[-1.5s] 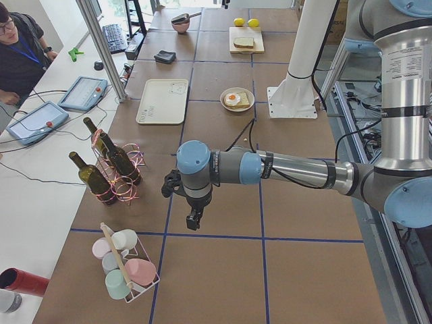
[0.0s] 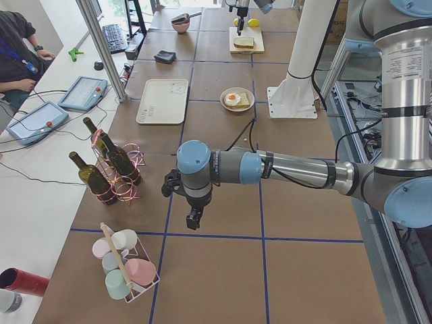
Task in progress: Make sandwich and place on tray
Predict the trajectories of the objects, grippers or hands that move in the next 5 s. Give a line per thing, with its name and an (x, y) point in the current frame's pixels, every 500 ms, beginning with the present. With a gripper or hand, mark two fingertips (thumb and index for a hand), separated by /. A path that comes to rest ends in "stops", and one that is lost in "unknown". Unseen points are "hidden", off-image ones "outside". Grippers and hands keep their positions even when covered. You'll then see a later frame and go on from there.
top bread slice: (244, 43) (244, 43) (244, 43) (245, 43) (245, 44) (244, 45) (238, 46) (232, 53) (227, 65) (229, 77) (234, 88)
human hand on the left: (35, 82)/(32, 89) (36, 83)/(31, 90) (36, 84)/(30, 91) (34, 87)/(29, 94) (33, 89)/(27, 96) stops
robot's right gripper: (241, 38)/(240, 35) (241, 41)/(240, 38) (241, 41)/(240, 40) (241, 41)/(241, 41) (241, 42)/(241, 41) (240, 42)/(240, 42) (235, 40)/(235, 40) (222, 45)/(222, 45) (218, 56)/(218, 56) (226, 74)/(226, 74) (229, 84)/(229, 84)

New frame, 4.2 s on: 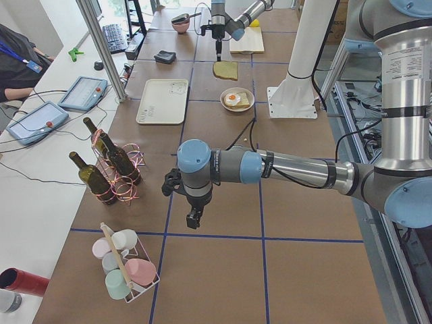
top bread slice: (225, 70) (231, 81) (236, 92) (237, 95) stops
human hand on the right: outside outside outside outside outside outside outside outside (42, 38)/(46, 36) (24, 32)/(24, 33) (6, 27)/(2, 31)
robot's left gripper: (197, 225)/(207, 203) (197, 225)/(207, 203) (197, 225)/(207, 203) (197, 225)/(207, 203) (197, 225)/(207, 203) (196, 224)/(206, 201) (181, 210)/(193, 189) (161, 186)/(177, 168) (175, 157)/(190, 142) (201, 138)/(209, 122) (223, 120)/(224, 105)
robot's right gripper: (221, 64)/(221, 64) (228, 79)/(228, 79) (230, 87)/(230, 87) (232, 90)/(232, 90) (229, 89)/(229, 89) (219, 82)/(219, 80) (205, 67)/(204, 62) (204, 40)/(200, 35) (213, 16)/(210, 11) (220, 13)/(218, 7) (222, 12)/(220, 7)

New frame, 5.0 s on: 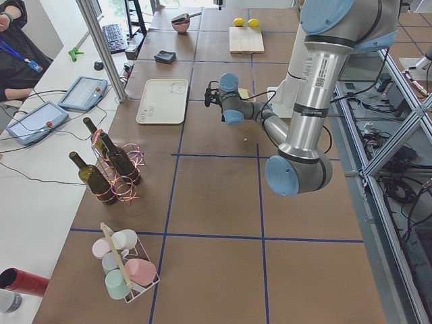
top bread slice: (237, 95) hidden hidden hidden (236, 94) (226, 89) (214, 85) (190, 87) (165, 90) (162, 91) (162, 92)
round white plate: (238, 100) (238, 100) (238, 100) (238, 99) (237, 99) (226, 94) (214, 90) (190, 92) (166, 94) (163, 95) (163, 97)
bread slice with fried egg: hidden hidden hidden hidden (236, 99) (226, 95) (214, 91) (190, 93) (165, 95) (162, 96) (162, 98)
human hand on the right: (5, 26)/(1, 30) (16, 29)/(12, 35) (28, 39)/(26, 42) (39, 49)/(41, 50) (49, 59)/(55, 57) outside outside outside outside outside outside
robot's left gripper: (224, 120)/(225, 105) (232, 113)/(231, 105) (235, 114)/(235, 107) (238, 113)/(238, 109) (240, 111)/(240, 110) (236, 106)/(236, 105) (214, 100)/(214, 99) (185, 100)/(185, 99) (167, 103)/(167, 102) (163, 108)/(163, 106) (157, 108)/(160, 95)

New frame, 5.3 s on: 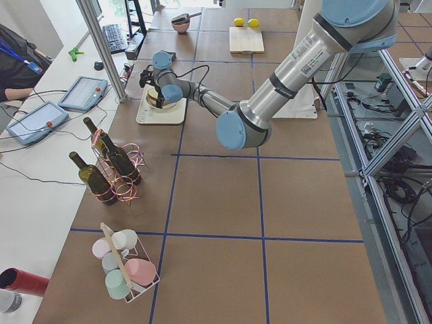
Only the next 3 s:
robot's left gripper: (161, 108)/(166, 94) (162, 116)/(171, 103) (151, 160)/(166, 146) (185, 221)/(195, 199) (205, 237)/(211, 213) stops

